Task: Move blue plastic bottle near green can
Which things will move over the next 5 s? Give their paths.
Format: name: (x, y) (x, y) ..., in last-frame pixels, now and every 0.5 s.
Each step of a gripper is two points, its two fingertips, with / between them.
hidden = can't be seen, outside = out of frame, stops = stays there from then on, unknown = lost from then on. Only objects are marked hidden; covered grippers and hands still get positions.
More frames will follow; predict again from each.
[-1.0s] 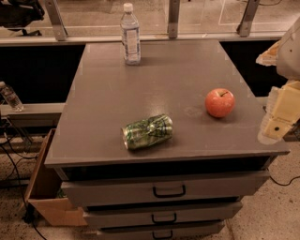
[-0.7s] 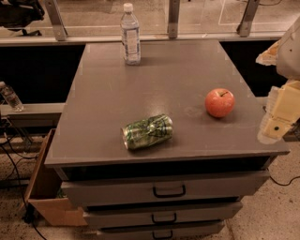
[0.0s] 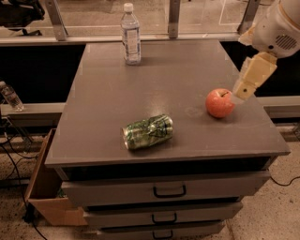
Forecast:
clear plastic bottle with white cap: (131, 37) (131, 37) (131, 37) (131, 37) (131, 37) (131, 37) (131, 37) (131, 37) (131, 37) (132, 35) (134, 29)
robot gripper: (236, 100)/(240, 40) (211, 75)/(226, 24) (195, 59)/(215, 18) (180, 53)/(203, 16) (159, 44)/(177, 23) (138, 40)/(155, 26) (124, 38)/(140, 27) (117, 38)/(132, 26) (112, 37)/(126, 24) (117, 35)/(124, 28) (121, 29)/(126, 23)

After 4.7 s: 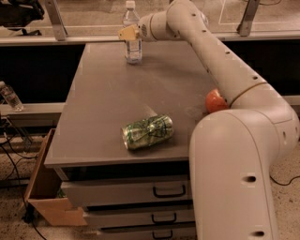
clear plastic bottle with white cap: (132, 35) (135, 26) (140, 27) (143, 31) (140, 42) (142, 54) (143, 68) (145, 81) (147, 90) (147, 91) (145, 91)
robot gripper: (119, 34)/(124, 28) (122, 26)/(127, 20) (126, 27)/(131, 19) (128, 31)/(134, 21) (125, 44)/(131, 31) (128, 60)/(132, 44) (130, 76)/(133, 58) (131, 89)/(135, 71) (134, 97)/(137, 80) (135, 100)/(137, 82) (135, 105)/(135, 81)

